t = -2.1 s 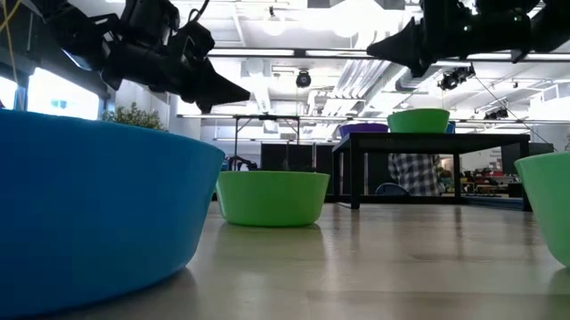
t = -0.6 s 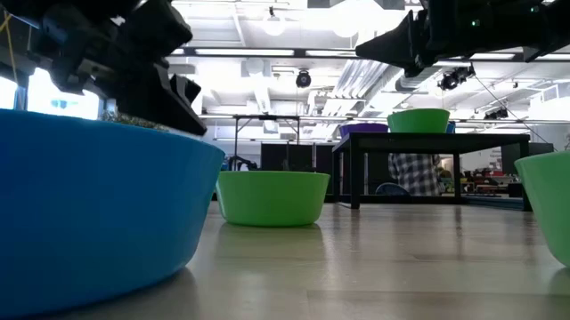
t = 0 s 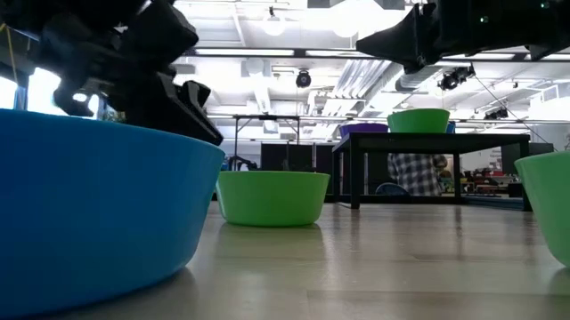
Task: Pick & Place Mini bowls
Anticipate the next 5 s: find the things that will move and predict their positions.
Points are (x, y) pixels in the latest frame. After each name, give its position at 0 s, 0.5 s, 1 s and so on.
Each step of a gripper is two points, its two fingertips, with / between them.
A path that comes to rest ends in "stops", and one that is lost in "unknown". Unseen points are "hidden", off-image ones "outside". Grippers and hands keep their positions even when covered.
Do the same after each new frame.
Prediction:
green mini bowl: (273, 198) (273, 198) (273, 198) (273, 198) (282, 199) (334, 198) (410, 197) (426, 198) (427, 199) (427, 199) (429, 187)
robot's left gripper: (218, 141)/(212, 142) (219, 144)/(206, 146) (197, 147)/(197, 147) (176, 128)/(176, 128) (176, 129)/(176, 129) (176, 132)/(175, 132) (174, 135)/(174, 135) (174, 135)/(174, 135) (174, 136)/(174, 136) (173, 137)/(173, 137) (172, 140)/(172, 140)
robot's right gripper: (356, 45)/(356, 45) (366, 37)/(365, 39) (320, 111)/(327, 119) (300, 164)/(310, 169) (303, 193)/(307, 194) (329, 177)/(330, 177) (426, 177)/(426, 177) (433, 170)/(436, 171) (416, 116)/(412, 121) (416, 178)/(410, 170) (427, 199)/(427, 198)

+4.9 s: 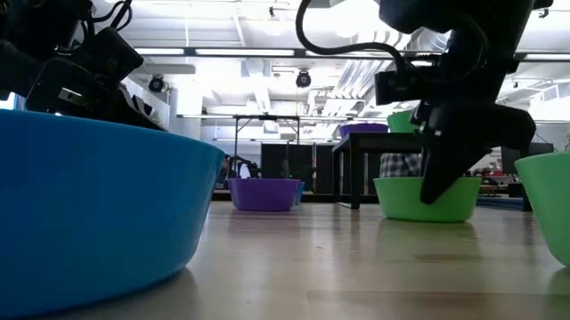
green mini bowl: (427, 199) (433, 140) (418, 90) (413, 70) (418, 90) (416, 98) (417, 102) (419, 108) (418, 119) stops
robot's right gripper: (425, 201)/(424, 198) (436, 132)/(436, 132) (408, 33)/(408, 33) (409, 74)/(409, 74) (411, 81)/(411, 81) (409, 96)/(409, 96) (408, 96)/(408, 96) (412, 115)/(412, 115) (401, 105)/(403, 105) (382, 82)/(383, 83) (349, 30)/(348, 31)

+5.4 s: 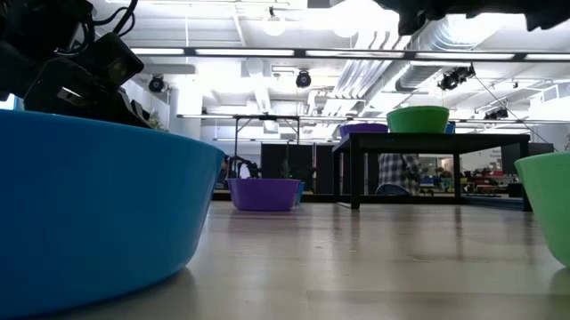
robot's left gripper: (169, 145)/(169, 145) (113, 117)/(112, 117) outside outside outside (29, 151)/(29, 151) (56, 142)/(37, 142) (52, 144)/(21, 143) (28, 176)/outside (18, 182)/(16, 182) (172, 124)/(172, 124)

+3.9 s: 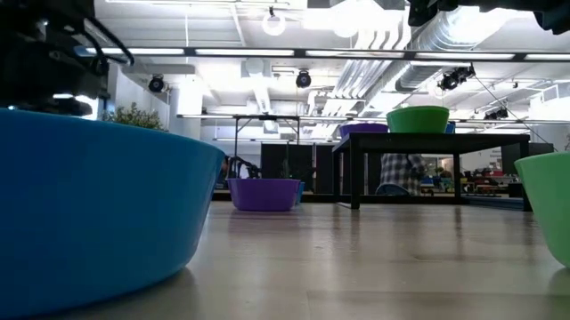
blue mini bowl: hidden hidden hidden (255, 156) (268, 191) (271, 198) (271, 198) (271, 198) (272, 196) (275, 193) (278, 189)
robot's left gripper: (29, 175)/outside (10, 183)/(5, 183) (137, 138)/(137, 138) (245, 156)/(245, 156) (253, 183)/(254, 181) (229, 145)/(228, 145) (186, 128)/(186, 127) (183, 132)/(183, 132) (181, 136)/(181, 136) stops
robot's right gripper: outside outside outside outside outside (375, 6)/(374, 6) (368, 59)/(368, 59) (330, 122)/(325, 119) (315, 171)/(307, 164) (315, 177)/(311, 174) (314, 189)/(307, 184)

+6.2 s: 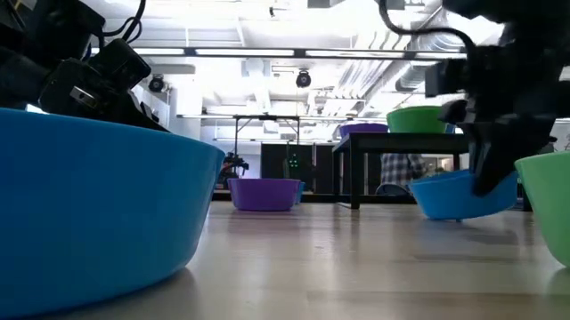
blue mini bowl: (464, 195) (468, 196) (473, 198) (476, 199) (476, 199) (457, 143) (438, 87) (420, 30) (417, 35) (430, 69) (427, 94)
robot's left gripper: (179, 143)/(178, 142) (178, 144)/(178, 144) (178, 144)/(177, 144) (178, 145)/(177, 145) (177, 146)/(177, 145) (176, 148)/(176, 148) (176, 148)/(176, 148) (179, 144)/(178, 144) (197, 130)/(197, 130) (195, 142)/(195, 141) (195, 143)/(195, 143)
robot's right gripper: (476, 194)/(475, 194) (475, 150)/(469, 151) (518, 181)/(522, 180) (485, 125)/(475, 131) (500, 185)/(487, 180) (490, 196)/(489, 196) (466, 108)/(466, 108) outside (414, 19)/(414, 19) (421, 66)/(421, 66) (417, 88)/(418, 88)

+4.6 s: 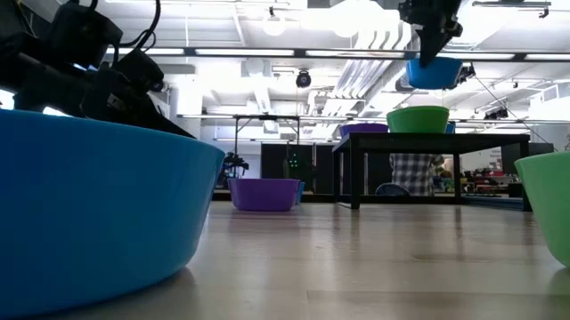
blue mini bowl: (434, 74) (425, 99) (428, 112) (431, 124) stops
robot's right gripper: (422, 68)/(422, 68) (414, 93)/(414, 94) (419, 105)/(419, 105) (419, 123)/(419, 123) (417, 113)/(421, 114) (419, 108)/(420, 108) (420, 108)/(420, 108) (421, 118)/(421, 118) (426, 108)/(426, 108) (421, 115)/(421, 115) (410, 81)/(410, 81)

